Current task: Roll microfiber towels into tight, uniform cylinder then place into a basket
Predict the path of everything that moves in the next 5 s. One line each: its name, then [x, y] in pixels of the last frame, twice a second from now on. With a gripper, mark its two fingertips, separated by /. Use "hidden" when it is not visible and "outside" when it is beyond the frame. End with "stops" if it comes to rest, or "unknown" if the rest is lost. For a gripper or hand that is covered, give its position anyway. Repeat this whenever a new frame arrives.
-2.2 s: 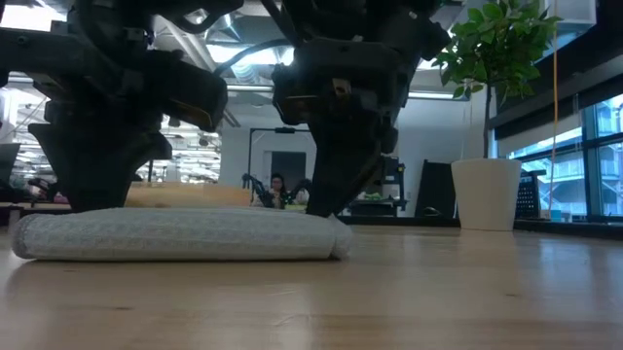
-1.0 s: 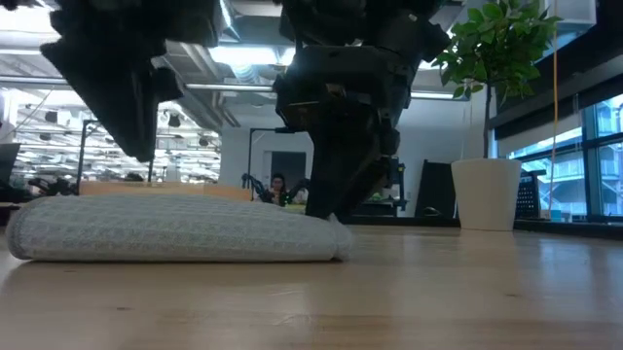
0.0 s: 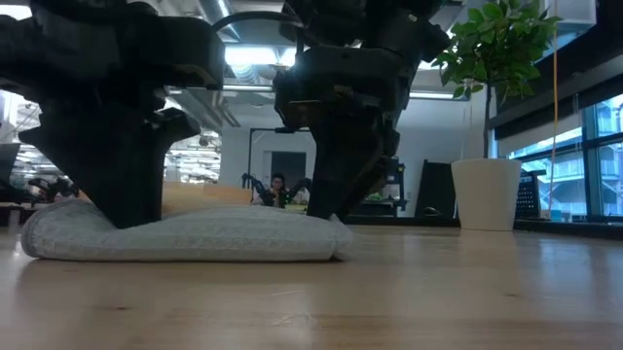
rolled grey towel: [185, 233] [185, 233] [187, 232] [192, 228] [192, 228] [192, 228] [201, 228] [206, 227] [214, 227] [229, 226] [240, 224]
robot's left gripper: [150, 227]/[136, 230] [148, 230]/[133, 234] [147, 231]/[133, 234] [147, 231]/[132, 234] [147, 231]/[132, 234] [149, 231]/[134, 234] [155, 230]/[142, 233] [162, 230]/[152, 232] [164, 230]/[154, 232] [188, 220]/[180, 219] [206, 202]/[191, 203]
robot's right gripper: [314, 221]/[323, 231] [315, 221]/[321, 230] [319, 211]/[321, 217] [357, 169]/[354, 180] [384, 100]/[377, 106] [449, 54]/[429, 67] outside/[435, 10] stops

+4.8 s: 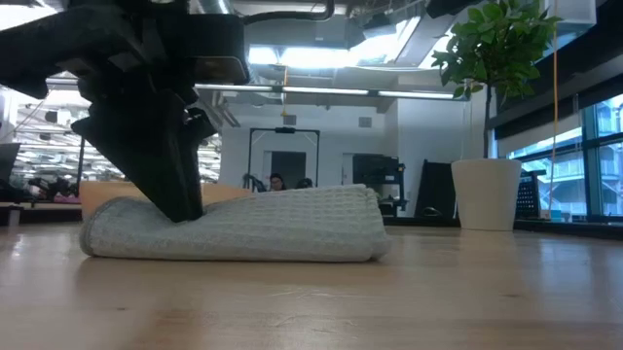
rolled grey towel: [239, 225] [241, 224] [241, 224] [242, 224] [243, 223] [244, 223] [246, 219] [247, 215] [238, 171] [229, 127] [220, 84]
robot's left gripper: [195, 215]/[185, 215] [218, 182]/[196, 182] [256, 170]/[229, 168] [262, 237]/[235, 262] [262, 240]/[239, 264] [261, 239]/[247, 262] [258, 242]/[251, 256] [254, 246]/[251, 252] [273, 194]/[272, 195] [262, 116]/[261, 118] [225, 91]/[226, 94]
robot's right gripper: outside/[434, 11] outside/[431, 7] outside/[431, 8] outside/[430, 6] outside/[430, 6] outside/[430, 6] outside/[430, 6] outside/[430, 6] outside/[430, 6] outside/[428, 6] [418, 7]/[407, 18]

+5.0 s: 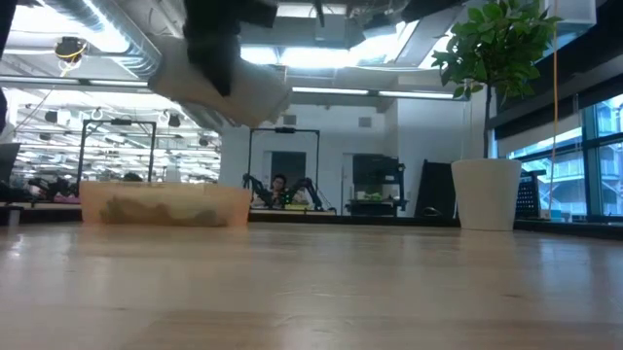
rolled grey towel: [220, 84] [212, 114] [204, 145] [196, 173] [189, 191] [187, 195] [187, 196] stops
robot's left gripper: [225, 91]/[226, 94] [205, 135]/[205, 138] [193, 157]/[192, 159] [208, 170]/[207, 171] [187, 204]/[185, 205] [186, 206]/[185, 207] [189, 207]/[187, 208] [190, 207]/[189, 208] [193, 205]/[186, 210] [193, 192]/[184, 199] [223, 140]/[217, 129]
robot's right gripper: [418, 7]/[407, 18] [388, 6]/[387, 12] [351, 13]/[353, 15] [325, 47]/[327, 48] [323, 52]/[326, 54] stops

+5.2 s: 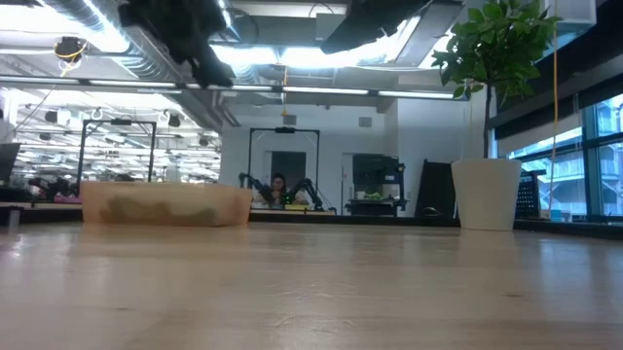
robot's left gripper: [231, 90]/[217, 65] [216, 60]/[199, 37] [186, 60]/[171, 39] [175, 71]/[162, 54] [167, 70]/[155, 52] [162, 88]/[152, 71] [166, 109]/[149, 91] [163, 107]/[141, 90] stops
robot's right gripper: [323, 52]/[326, 53] [323, 51]/[325, 53] [323, 52]/[327, 53] outside outside [506, 31]/[506, 32] [514, 66]/[513, 67] [517, 93]/[515, 94] [509, 97]/[507, 97] stops

